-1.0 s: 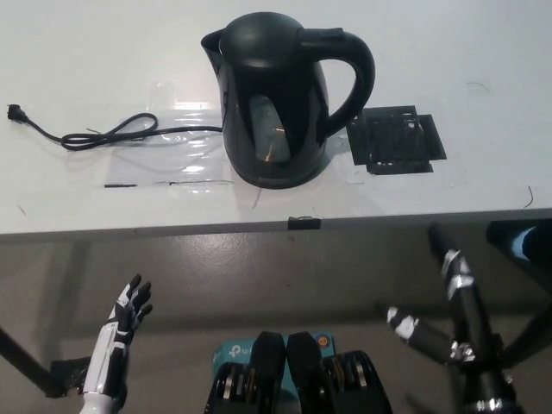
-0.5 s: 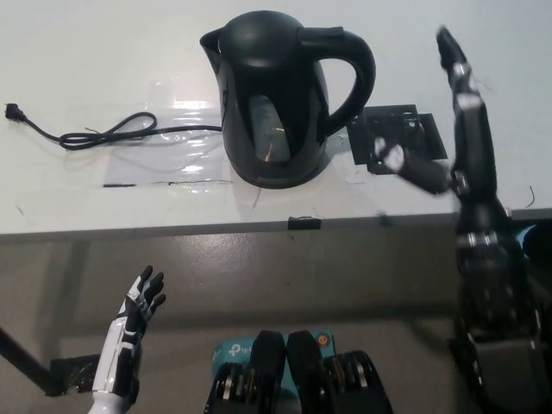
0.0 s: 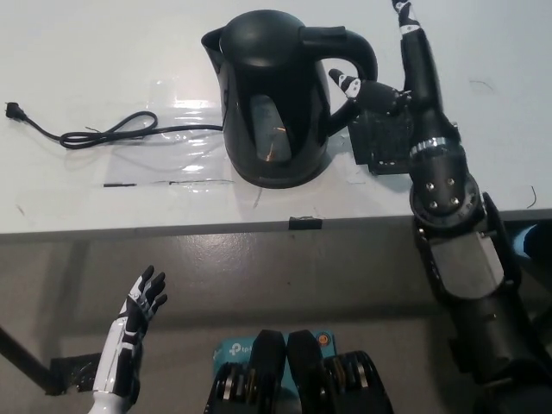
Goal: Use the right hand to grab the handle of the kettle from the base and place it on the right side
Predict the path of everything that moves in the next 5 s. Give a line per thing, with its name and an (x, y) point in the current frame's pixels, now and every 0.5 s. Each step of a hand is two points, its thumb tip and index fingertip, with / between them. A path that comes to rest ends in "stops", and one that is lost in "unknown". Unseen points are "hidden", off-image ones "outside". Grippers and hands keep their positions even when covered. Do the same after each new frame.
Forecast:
black electric kettle: (281, 97) (281, 97) (281, 97) (282, 95) (285, 81) (301, 59) (340, 22) (401, 19) (415, 60) (408, 76) (380, 74)
left robot hand: (166, 297)/(152, 267) (166, 297)/(152, 267) (166, 298)/(152, 268) (166, 300)/(152, 270) (166, 295)/(151, 266) (166, 298)/(150, 268) (165, 305)/(149, 274) (165, 308)/(145, 275) (167, 315)/(142, 278) (168, 324)/(142, 285) (168, 327)/(142, 287)
right robot hand: (331, 72)/(395, 0) (332, 78)/(379, 0) (328, 73)/(372, 0) (344, 54)/(367, 1) (346, 43)/(358, 4) (362, 28)/(371, 3) (408, 0)/(416, 0) (469, 6)/(481, 2) (481, 36)/(497, 12) (462, 69)/(502, 23) (420, 86)/(460, 21)

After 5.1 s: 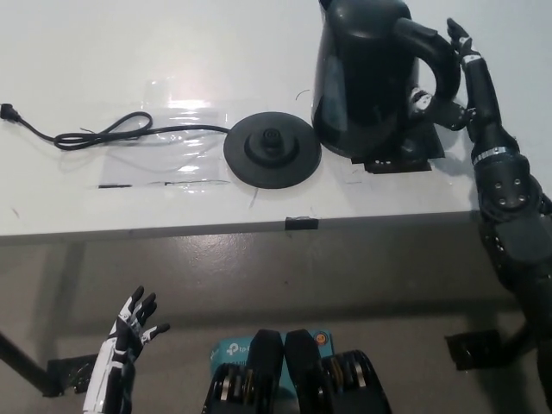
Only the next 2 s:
left robot hand: (168, 327)/(141, 287) (164, 322)/(136, 282) (164, 290)/(139, 254) (157, 271)/(140, 241) (166, 286)/(152, 255)
right robot hand: (411, 89)/(449, 20) (409, 85)/(474, 0) (439, 153)/(523, 40) (379, 298)/(430, 205) (379, 325)/(423, 237)

